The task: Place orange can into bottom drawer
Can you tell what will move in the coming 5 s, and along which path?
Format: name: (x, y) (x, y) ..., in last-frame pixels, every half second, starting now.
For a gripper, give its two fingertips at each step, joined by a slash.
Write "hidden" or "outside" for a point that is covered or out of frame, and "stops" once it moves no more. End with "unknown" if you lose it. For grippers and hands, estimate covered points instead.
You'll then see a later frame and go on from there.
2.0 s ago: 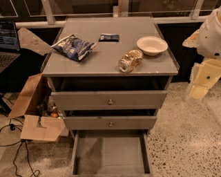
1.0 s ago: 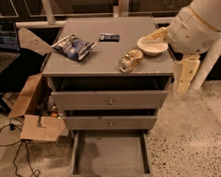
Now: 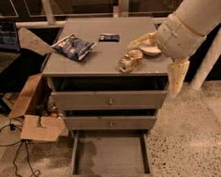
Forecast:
robot gripper with yellow fingers: (128, 47)/(172, 97) (137, 44)/(172, 91) (139, 40)/(170, 84) (131, 39)/(162, 76) (120, 37)/(152, 69) (113, 40)/(145, 70) (111, 41)/(142, 71) (115, 44)/(145, 73) (119, 46)/(147, 76) (121, 51)/(142, 74) (125, 57)/(134, 71)

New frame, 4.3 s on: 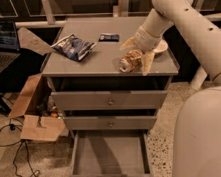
orange soda can: (131, 61) (132, 62) (132, 63) (132, 63) (134, 62) (138, 64) (142, 73) (146, 80) (146, 82) (141, 86) (130, 98)
robot gripper with yellow fingers: (120, 49)/(144, 75) (124, 55)/(137, 72) (125, 57)/(134, 71) (126, 56)/(135, 70) (128, 55)/(137, 69) (134, 56)/(141, 73) (139, 63)/(142, 82) (144, 71)/(144, 90) (145, 73)/(143, 92) (140, 77)/(138, 95) (129, 89)/(126, 105)

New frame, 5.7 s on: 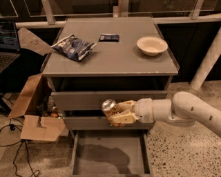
orange soda can: (114, 113) (111, 118) (109, 127) (108, 135) (110, 138) (112, 140) (113, 144) (114, 148) (115, 152) (115, 154) (116, 155)
robot gripper with yellow fingers: (113, 105)/(110, 119) (110, 111)/(107, 124) (108, 120)/(105, 132) (108, 128)/(105, 139) (110, 131)/(107, 142) (112, 134)/(108, 144) (113, 139)/(109, 148) (114, 144)/(110, 151) (114, 149)/(110, 155) (115, 150)/(111, 156) (115, 151)/(111, 157)

